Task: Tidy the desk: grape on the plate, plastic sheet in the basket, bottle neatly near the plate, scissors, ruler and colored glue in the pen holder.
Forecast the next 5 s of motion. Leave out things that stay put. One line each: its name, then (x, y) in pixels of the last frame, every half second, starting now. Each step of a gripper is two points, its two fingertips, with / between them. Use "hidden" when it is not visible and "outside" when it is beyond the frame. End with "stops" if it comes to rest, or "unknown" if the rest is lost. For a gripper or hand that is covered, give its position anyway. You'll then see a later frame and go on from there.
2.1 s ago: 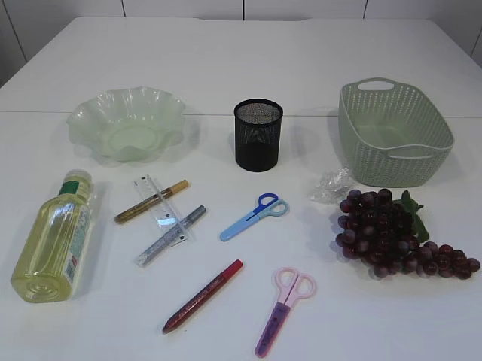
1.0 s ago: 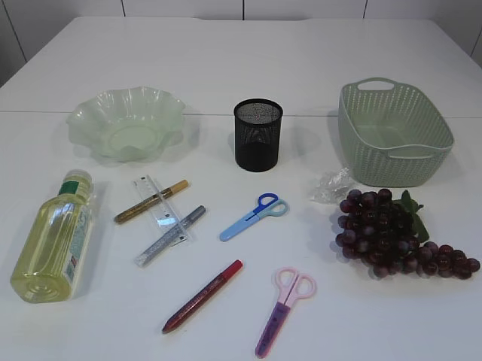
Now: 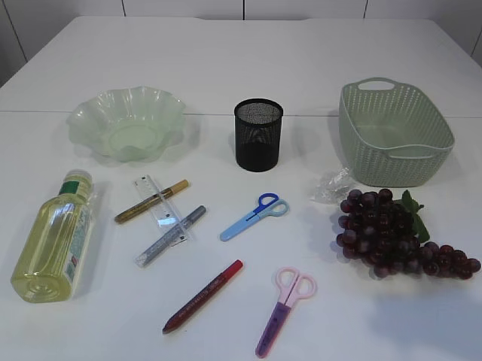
robot's right gripper: outside (466, 215)/outside (465, 198)/outside (386, 192)/(433, 197) (348, 193)/(390, 198) (348, 207)/(391, 212) (350, 213)/(393, 217) (345, 218)/(387, 222) (352, 232)/(394, 232) (352, 233)/(393, 233) (353, 231)/(386, 231)

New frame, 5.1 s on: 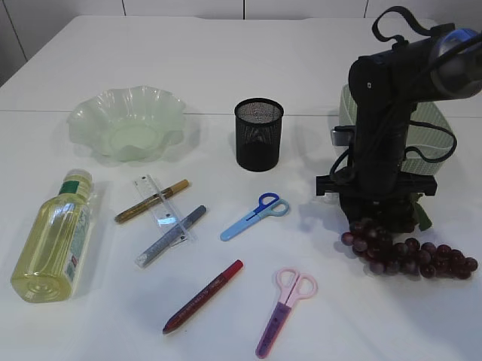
bunch of dark red grapes: (395, 238) (394, 237) (396, 239) (389, 229) (360, 188) (331, 148) (300, 112) (263, 95) (235, 80) (221, 70) (221, 67)
robot's left gripper: outside outside outside outside outside outside outside (65, 114)/(87, 128) (142, 117)/(158, 130) (196, 117)/(214, 132) (221, 95)/(240, 109)
robot's right gripper: (354, 230)/(381, 230) (356, 232)/(377, 232) (363, 236)/(374, 236) (365, 220)/(376, 220) (349, 196)/(360, 195) (328, 122)/(339, 121) (282, 88)/(293, 90) (240, 76)/(251, 79) (210, 37)/(221, 42) (197, 30)/(208, 35) (194, 27)/(206, 33)

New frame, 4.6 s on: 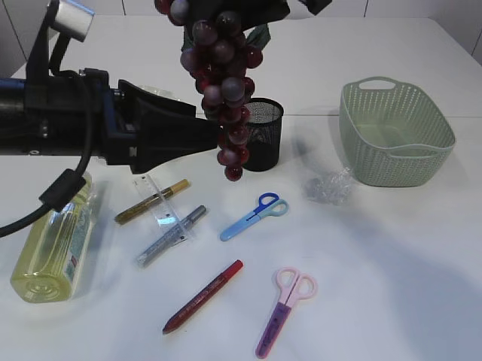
bunch of dark red grapes: (221, 69) (221, 66) (224, 69) (225, 70) (225, 72) (224, 76) (224, 77) (224, 77) (223, 78) (223, 80) (220, 88)
robot's left gripper: (199, 118)/(217, 133) (223, 95)/(241, 109) (239, 87)/(258, 102) (240, 80)/(261, 94) (246, 77)/(254, 82) (246, 80)/(251, 83) (245, 80)/(249, 83) stops
robot's right gripper: (196, 29)/(208, 35) (194, 27)/(205, 32) (193, 23)/(204, 29) (192, 22)/(204, 28) (192, 19)/(203, 24) (195, 20)/(206, 25) (197, 21)/(209, 26) (197, 22)/(214, 28) (194, 20)/(219, 29) (189, 14)/(225, 27) (185, 13)/(232, 29)

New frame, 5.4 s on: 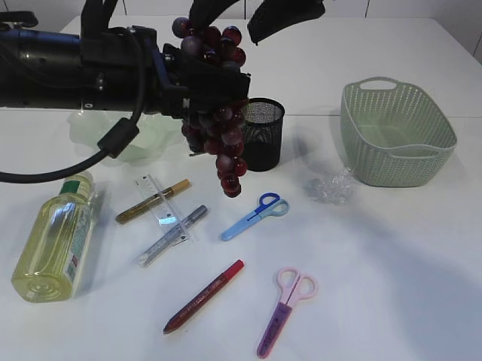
bunch of dark red grapes: (215, 102) (212, 102) (191, 112) (171, 122) (139, 128) (103, 112) (80, 85) (89, 71) (116, 98) (122, 111) (131, 117)
robot's left gripper: (242, 83)/(246, 85) (238, 87)/(242, 89) (219, 103)/(224, 105) (196, 108)/(202, 109) (150, 114)/(157, 115) (88, 79)/(96, 80) (72, 58)/(80, 60) (88, 42)/(95, 44) (112, 77)/(119, 78) (115, 79)/(126, 80) (110, 73)/(140, 75)
robot's right gripper: (203, 19)/(252, 32) outside (296, 2)/(340, 5) (312, 7)/(357, 6) (323, 9)/(368, 5) (327, 9)/(372, 4) (327, 9)/(372, 4) (327, 9)/(372, 4) (337, 10)/(381, 2) stops

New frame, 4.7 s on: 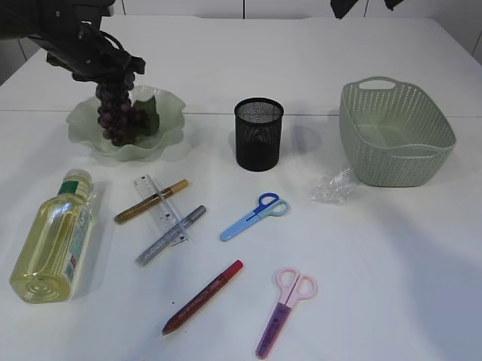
bunch of dark red grapes: (123, 114) (137, 119) stops
robot's left gripper: (113, 77)/(133, 78) (109, 72)/(140, 74) (76, 46)/(112, 46) (58, 6)/(94, 9) outside outside outside outside outside outside outside
robot's right gripper: (339, 10)/(384, 2) (339, 10)/(384, 2) (338, 10)/(382, 2) (353, 3)/outside (419, 21)/(472, 14) (425, 106)/(478, 95) (392, 131)/(441, 122) (373, 166)/(418, 157) (353, 185)/(395, 186) (334, 158)/(374, 167) (315, 158)/(353, 172)

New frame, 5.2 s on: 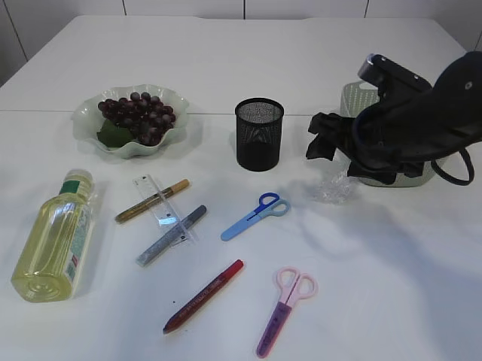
robot's right gripper: (310, 154)/(346, 169) (313, 163)/(350, 177) (315, 151)/(354, 163) (352, 149)/(397, 161) (339, 167)/(380, 182) (326, 165)/(363, 179) (325, 175)/(362, 188) (322, 174)/(358, 186) (322, 177)/(358, 189) stops

